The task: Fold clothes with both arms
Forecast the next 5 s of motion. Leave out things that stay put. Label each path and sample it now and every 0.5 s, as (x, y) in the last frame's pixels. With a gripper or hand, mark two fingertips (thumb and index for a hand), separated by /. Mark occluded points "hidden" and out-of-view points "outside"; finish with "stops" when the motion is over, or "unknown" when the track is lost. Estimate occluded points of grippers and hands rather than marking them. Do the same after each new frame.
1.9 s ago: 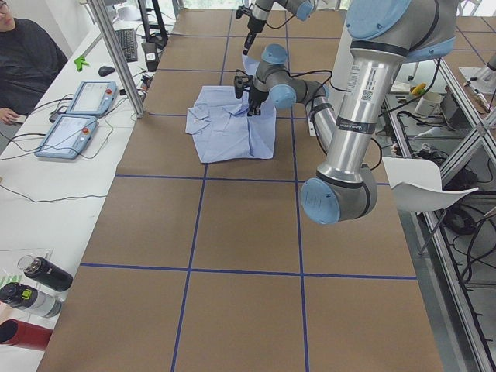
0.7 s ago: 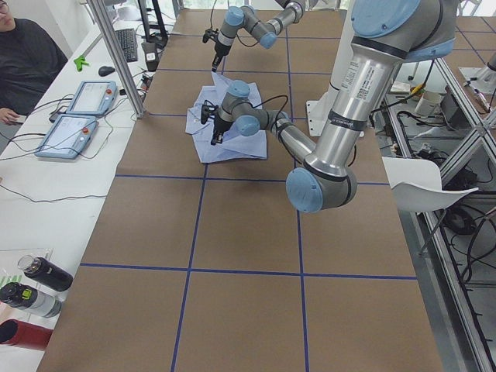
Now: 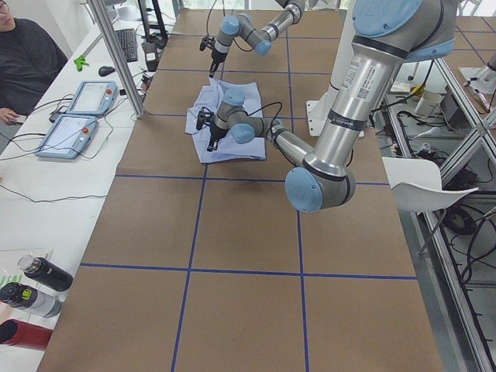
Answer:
robot's left gripper: (209, 151)/(209, 150) (208, 151)/(209, 150) (208, 151)/(211, 140) (224, 150)/(228, 133) (250, 156)/(251, 139) (258, 158)/(259, 141) (258, 157)/(258, 147) (258, 153)/(258, 152) stops
robot's right gripper: (211, 77)/(211, 77) (212, 78)/(212, 78) (209, 76)/(211, 71) (210, 67)/(213, 59) stops

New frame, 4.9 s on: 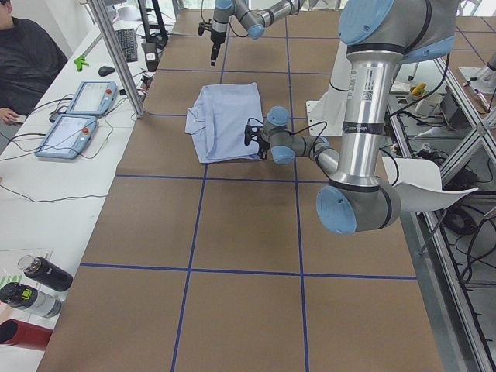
light blue shirt: (227, 123) (227, 123) (226, 124) (224, 125) (221, 128) (214, 133) (208, 137) stops
robot's left gripper: (259, 155)/(259, 155) (258, 155)/(258, 155) (258, 154)/(258, 154) (254, 156)/(254, 155) (239, 163)/(239, 163) (206, 171)/(206, 171) (174, 176)/(174, 176) (159, 173)/(161, 169) (159, 171)/(168, 155) (162, 172)/(171, 156) (163, 173)/(172, 157)
robot's right gripper: (213, 66)/(216, 58) (213, 66)/(216, 58) (213, 66)/(216, 58) (213, 67)/(216, 59) (214, 67)/(216, 59) (214, 67)/(216, 59) (214, 67)/(216, 59) (215, 70)/(217, 62) (223, 88)/(229, 80) (234, 102)/(240, 94) (237, 105)/(241, 99)

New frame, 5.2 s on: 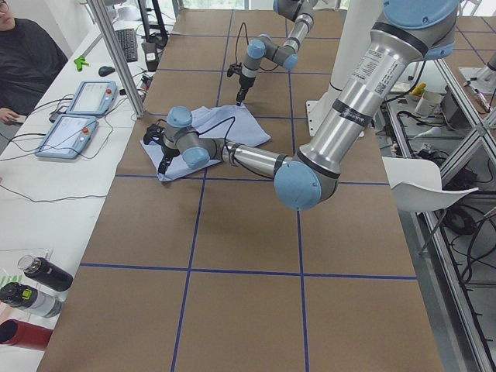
light blue shirt: (205, 139) (205, 139) (205, 139) (205, 139) (216, 135) (226, 131) stops
robot's left gripper: (163, 173)/(172, 157) (163, 173)/(172, 157) (164, 174)/(173, 159) (164, 174)/(173, 158) (165, 171)/(174, 155) (172, 163)/(180, 146) (211, 148)/(217, 130) (246, 141)/(247, 122) (263, 147)/(261, 130) (276, 146)/(273, 130) (284, 143)/(282, 131)
robot's right gripper: (239, 106)/(242, 100) (240, 108)/(243, 103) (240, 108)/(242, 105) (241, 106)/(241, 106) (248, 100)/(248, 100) (265, 98)/(265, 98) stops

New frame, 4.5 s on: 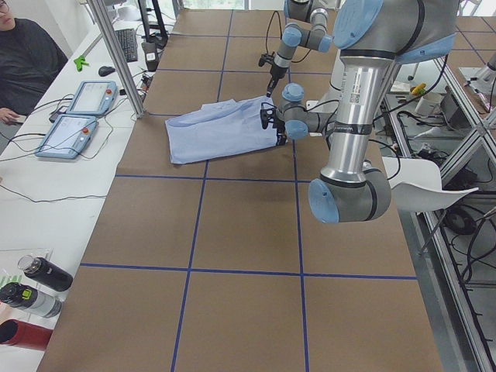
light blue shirt: (226, 131) (226, 131) (226, 131) (226, 131) (226, 131) (226, 129) (235, 125) (244, 122) (242, 122) (240, 122) (236, 122)
robot's left gripper: (277, 145)/(274, 129) (284, 143)/(282, 132) (285, 145)/(283, 136) (284, 144)/(283, 138) (284, 141)/(284, 140) (285, 134)/(285, 134) (289, 120)/(289, 120) (297, 102)/(297, 102) (287, 100)/(287, 100) (255, 104)/(255, 104) (227, 114)/(227, 114)
robot's right gripper: (268, 97)/(268, 97) (268, 97)/(268, 97) (268, 97)/(268, 97) (268, 97)/(268, 97) (268, 97)/(268, 97) (267, 95)/(267, 95) (273, 85)/(273, 85) (286, 69)/(286, 69) (275, 71)/(276, 70) (249, 75)/(249, 75) (225, 85)/(225, 85)

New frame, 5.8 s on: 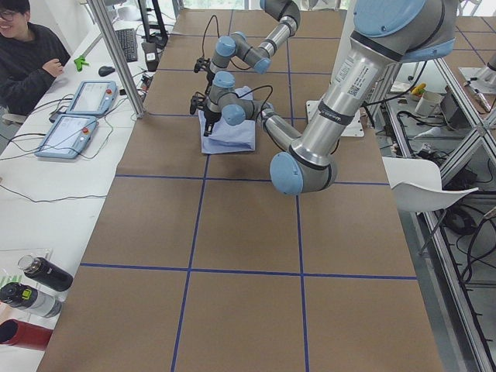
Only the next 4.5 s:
green-handled reacher tool: (84, 57) (84, 57) (85, 57) (91, 57) (97, 57) stops
hand on the left: (57, 60)/(63, 67) (70, 62)/(77, 67) (81, 63)/(91, 66) (81, 64)/(90, 67) (80, 65)/(89, 68) (65, 57)/(73, 57) (42, 44)/(46, 38) (20, 33)/(22, 21) (16, 35)/(18, 24) (13, 36)/(15, 26)
robot's left gripper: (206, 136)/(206, 136) (204, 138)/(204, 138) (195, 139)/(200, 127) (181, 148)/(193, 135) (159, 192)/(179, 178) (180, 250)/(199, 230) (202, 269)/(216, 245) (224, 278)/(234, 250) (228, 278)/(238, 250) (229, 279)/(239, 251)
robot's right gripper: (207, 99)/(207, 99) (204, 105)/(205, 102) (196, 96)/(200, 87) (203, 59)/(205, 50) (225, 25)/(222, 16) (248, 14)/(244, 7) (257, 13)/(254, 6) (257, 9)/(256, 3) stops

